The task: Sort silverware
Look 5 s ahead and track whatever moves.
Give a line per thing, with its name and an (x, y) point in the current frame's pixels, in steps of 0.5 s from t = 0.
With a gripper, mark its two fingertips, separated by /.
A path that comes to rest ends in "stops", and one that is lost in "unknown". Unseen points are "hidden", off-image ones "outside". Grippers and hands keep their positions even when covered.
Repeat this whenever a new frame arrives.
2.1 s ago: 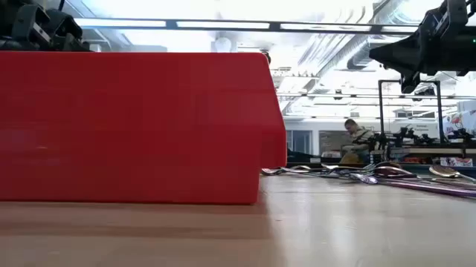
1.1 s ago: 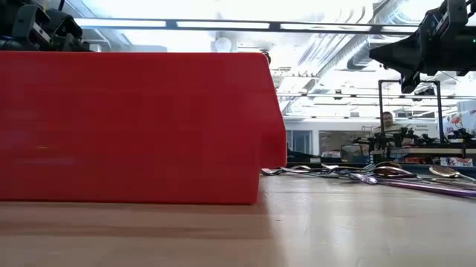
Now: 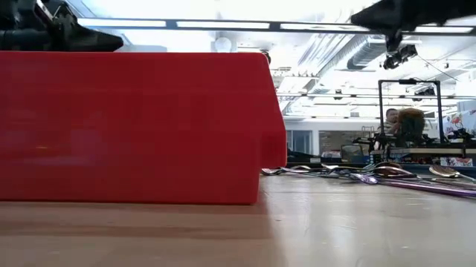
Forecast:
iridescent fork: (411, 185) (411, 185) (411, 185) (404, 172) (393, 150) (382, 128) hidden hidden hidden hidden hidden
robot's left gripper: (123, 48)/(123, 48) (126, 48)/(126, 48) (129, 59)/(129, 59) (133, 68)/(133, 68) stops
robot's right gripper: (347, 22)/(347, 22) (352, 92)/(351, 99) (341, 149)/(353, 154) (341, 184)/(350, 183) (359, 163)/(360, 163) (381, 137)/(381, 137) (297, 92)/(297, 92) (204, 90)/(204, 90) (197, 129)/(198, 129) (199, 131)/(200, 132) (238, 35)/(237, 41)

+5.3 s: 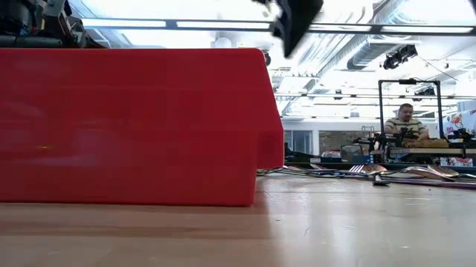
iridescent fork: (312, 171) (312, 171) (312, 171) (304, 148) (276, 97) (207, 47) hidden hidden hidden hidden hidden
copper-toned spoon: (336, 171) (336, 171) (336, 171) (348, 170) (359, 170) (347, 171) stops
robot's right gripper: (290, 55)/(288, 59) (298, 139)/(297, 140) (302, 173)/(302, 173) (307, 172)/(307, 172) (270, 99)/(270, 99) (194, 69)/(194, 69) (187, 114)/(187, 114) (183, 123)/(184, 124) (217, 46)/(215, 54) (274, 89)/(272, 93) (284, 157)/(284, 157)

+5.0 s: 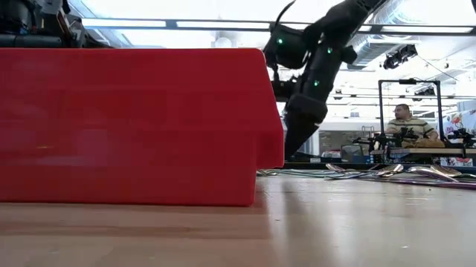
iridescent utensil: (297, 171) (297, 171) (297, 171) (297, 171) (297, 171) (297, 171) (297, 171) (297, 171) (297, 171) (297, 171) (294, 156)
robot's right gripper: (284, 157)/(284, 157) (287, 176)/(288, 175) (287, 178)/(287, 178) (280, 121)/(280, 121) (205, 67)/(205, 67) (185, 133)/(185, 133) (192, 143)/(194, 144) (189, 57)/(190, 62) (266, 77)/(265, 82) (296, 153)/(295, 154) (299, 179)/(298, 178)

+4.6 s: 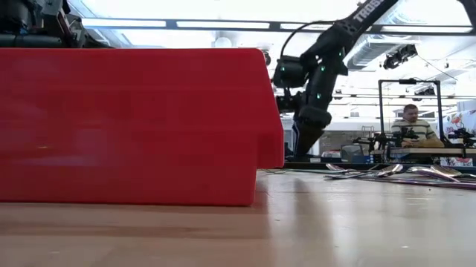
iridescent utensil: (297, 171) (293, 152) (289, 132) hidden hidden hidden hidden hidden hidden hidden hidden
robot's right gripper: (297, 159)/(296, 159) (300, 180)/(300, 180) (289, 133)/(289, 133) (211, 75)/(211, 75) (191, 137)/(191, 137) (185, 123)/(188, 125) (241, 44)/(241, 51) (291, 136)/(291, 139) (269, 147)/(270, 150) (277, 131)/(277, 132) (286, 154)/(287, 153)

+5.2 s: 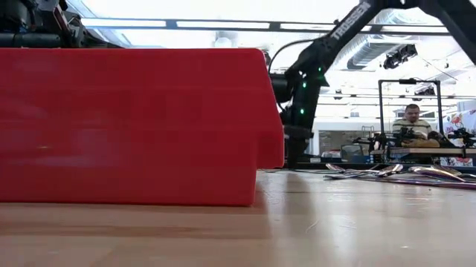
iridescent utensil: (290, 171) (290, 171) (269, 111) hidden hidden hidden hidden hidden hidden hidden hidden
iridescent fork: (327, 171) (327, 171) (327, 171) (327, 171) (327, 171) (327, 171) (327, 171) (327, 171) (321, 165) (313, 157) (308, 158)
copper-toned spoon: (347, 171) (347, 171) (347, 171) (347, 171) (347, 171) (347, 171) (347, 171) (347, 171) (337, 167) (324, 162) (318, 162)
robot's right gripper: (290, 169)/(291, 167) (292, 171)/(292, 171) (255, 101)/(255, 101) (191, 99)/(191, 99) (184, 127)/(186, 128) (210, 49)/(210, 55) (289, 98)/(288, 99) (311, 152)/(313, 152) (333, 168)/(334, 167) (329, 167)/(329, 168) (302, 151)/(305, 152)

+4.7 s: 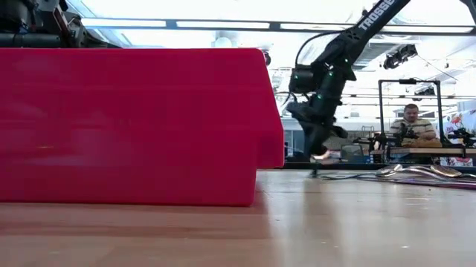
iridescent fork: (309, 154) (307, 160) (305, 166) (303, 171) (293, 171) (303, 125) (289, 117) (274, 109) hidden hidden hidden
copper-toned spoon: (318, 160) (318, 164) (318, 167) (318, 171) (314, 171) (323, 147) (322, 160) (321, 173) stops
robot's right gripper: (306, 154)/(307, 155) (300, 150)/(304, 152) (303, 153)/(294, 149) (303, 172)/(297, 171) (310, 173)/(310, 173) (333, 134)/(333, 134) (339, 127)/(339, 127) (265, 104)/(265, 104) (197, 82)/(197, 82) (194, 134)/(194, 134) (189, 72)/(190, 77)

